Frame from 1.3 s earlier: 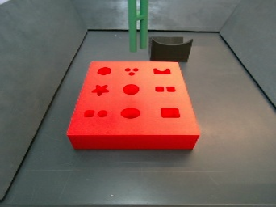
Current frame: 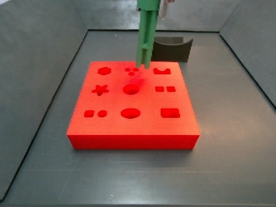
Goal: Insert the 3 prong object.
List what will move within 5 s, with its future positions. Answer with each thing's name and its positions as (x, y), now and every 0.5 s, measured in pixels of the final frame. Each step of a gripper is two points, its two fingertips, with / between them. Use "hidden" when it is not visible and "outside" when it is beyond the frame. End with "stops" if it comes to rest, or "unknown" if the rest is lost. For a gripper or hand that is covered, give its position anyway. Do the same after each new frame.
green three-prong peg: (147, 29) (148, 28) (149, 28) (144, 28) (140, 27) (140, 29) (135, 31) (133, 34) (133, 35) (133, 36) (134, 45)
gripper: (159, 16)/(143, 10) (156, 20)/(144, 13) (157, 17)/(149, 11) (150, 24)/(147, 17) (142, 16)/(140, 9) (140, 21)/(140, 14) (134, 22)/(135, 15) (132, 23)/(134, 17) (132, 27)/(133, 20) (133, 26)/(133, 20) (128, 28)/(128, 21)

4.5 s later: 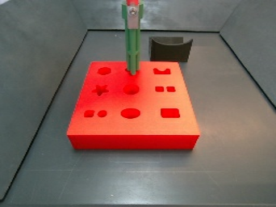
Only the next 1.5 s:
green three-prong peg: (133, 36) (134, 45) (135, 53) (136, 62)
gripper: (133, 26)/(133, 20) (128, 28)/(128, 21) (132, 36)/(132, 29) (136, 51)/(136, 43)

